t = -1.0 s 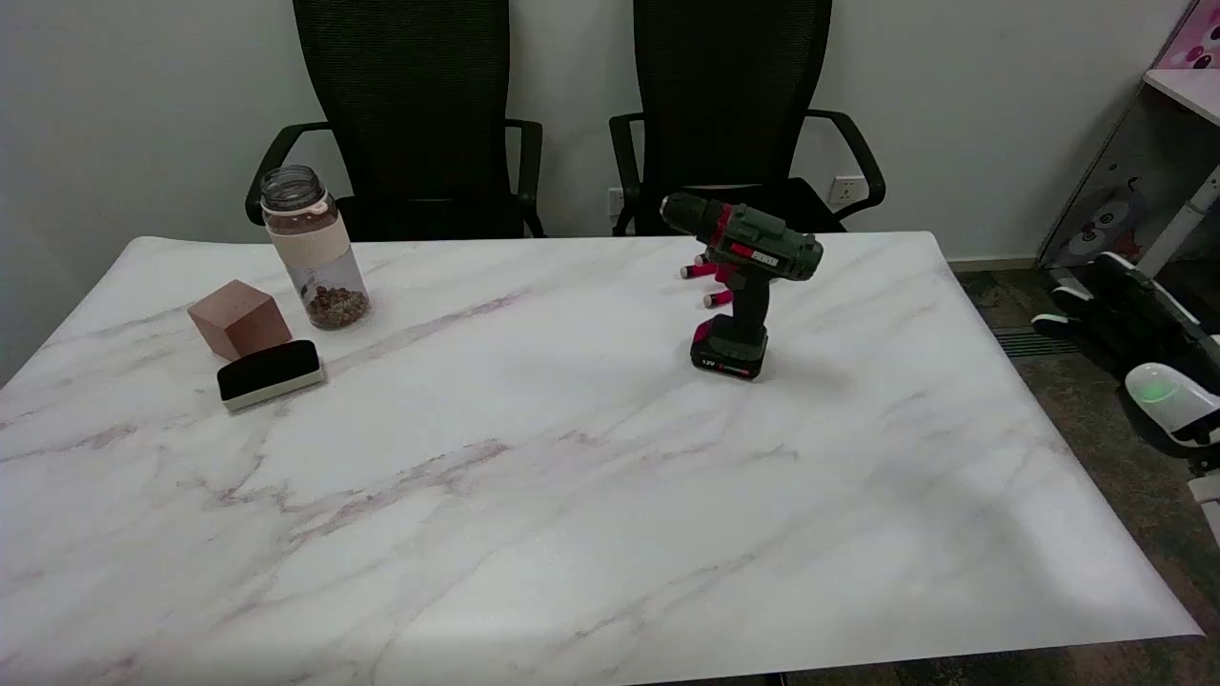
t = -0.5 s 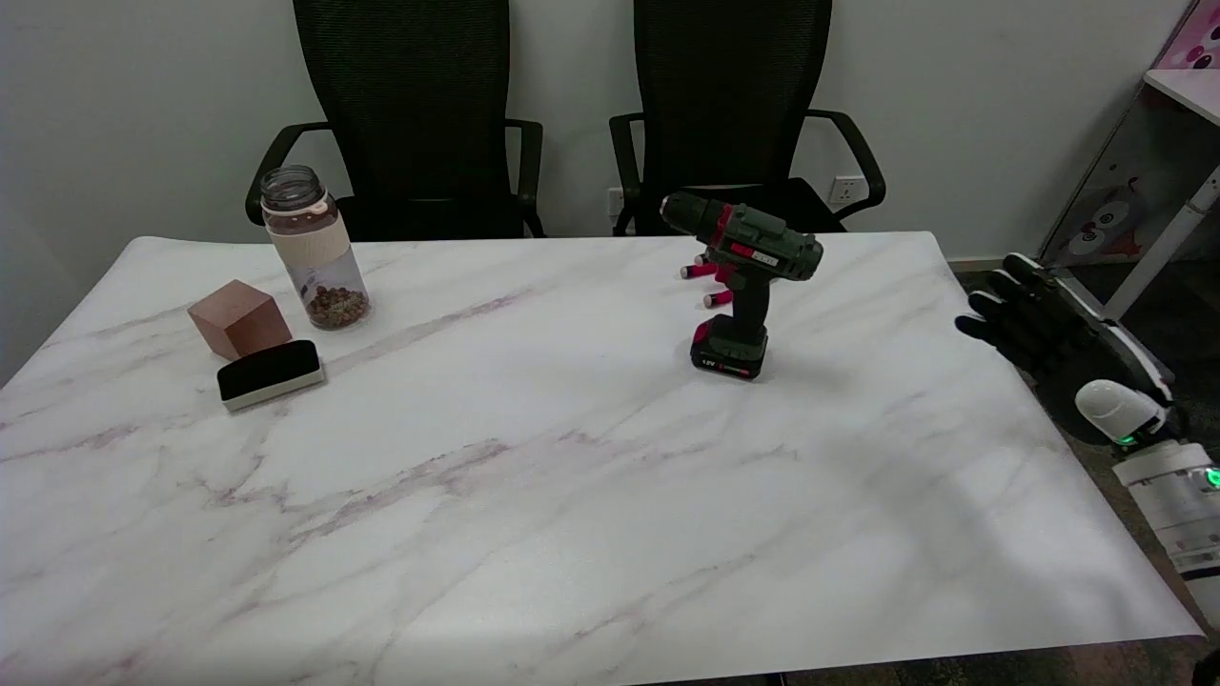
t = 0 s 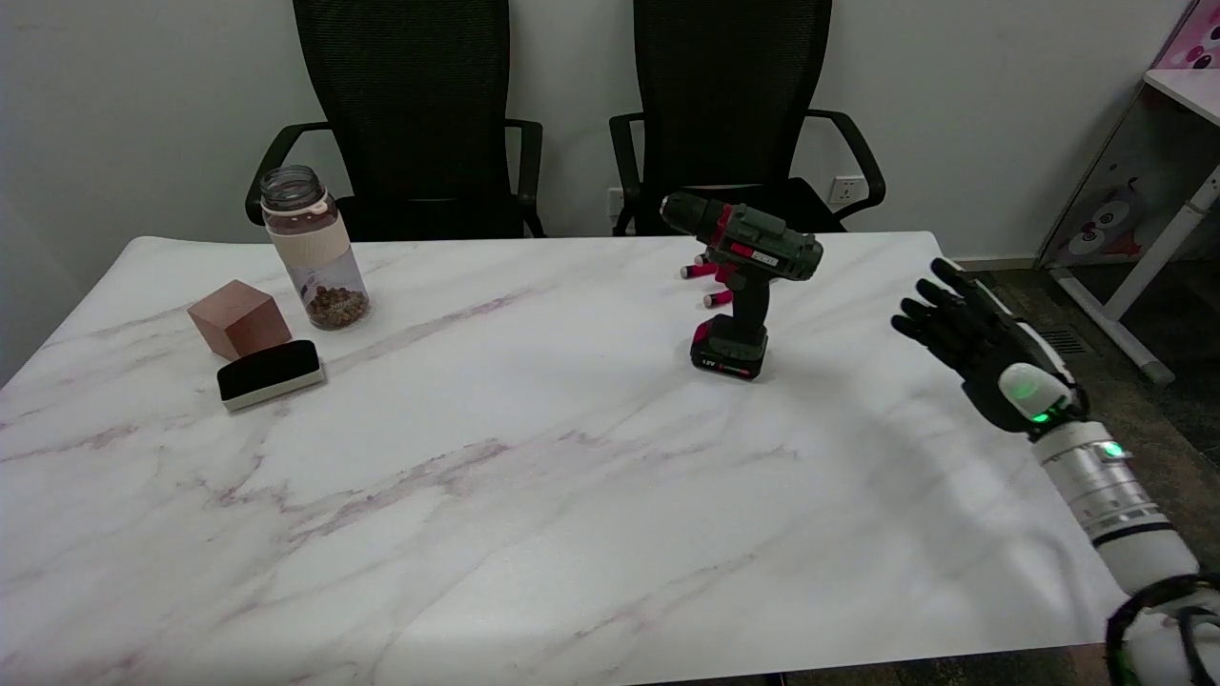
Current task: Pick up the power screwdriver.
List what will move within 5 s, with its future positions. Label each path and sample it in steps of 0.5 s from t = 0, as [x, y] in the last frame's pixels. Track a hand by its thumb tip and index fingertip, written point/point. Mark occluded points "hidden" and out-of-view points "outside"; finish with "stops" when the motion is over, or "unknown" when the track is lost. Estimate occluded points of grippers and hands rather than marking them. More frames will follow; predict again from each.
black and white five-fingered robot hand: [1003, 379]/[936, 263] [884, 347]/[843, 257] [827, 325]/[798, 247] [797, 308]/[773, 240] [776, 297]/[755, 236] [766, 293]/[745, 236] [757, 293]/[738, 240] [733, 290]/[724, 250] [711, 296]/[720, 256] [721, 316]/[723, 263] [729, 308]/[725, 263]

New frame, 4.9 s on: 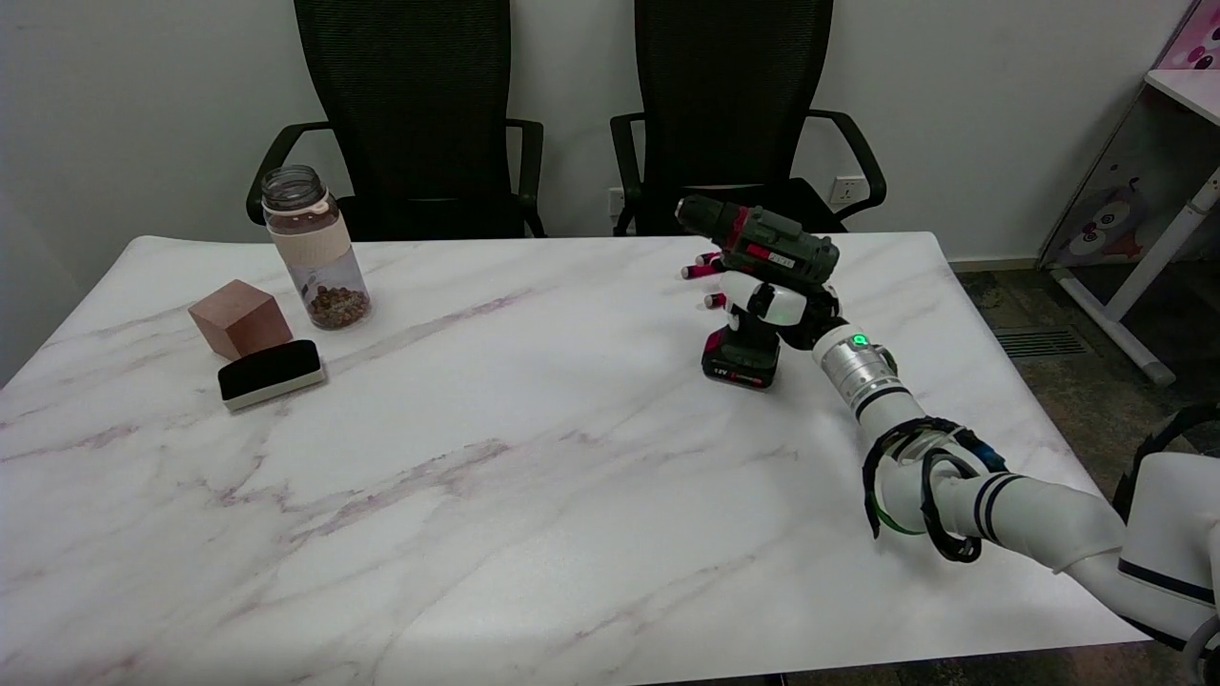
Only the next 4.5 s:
dark green and red power screwdriver: [757, 286] [759, 286] [761, 282] [763, 277] [763, 270] [749, 258] [734, 246] [715, 227] [709, 213] [709, 211]
black and white five-fingered robot hand: [730, 311]/[724, 263] [726, 299]/[726, 261] [722, 280]/[726, 255] [716, 268]/[730, 250] [717, 260]/[732, 243] [699, 245]/[716, 229] [681, 231]/[700, 215] [658, 211]/[679, 196] [650, 198]/[673, 183] [648, 196]/[673, 181]

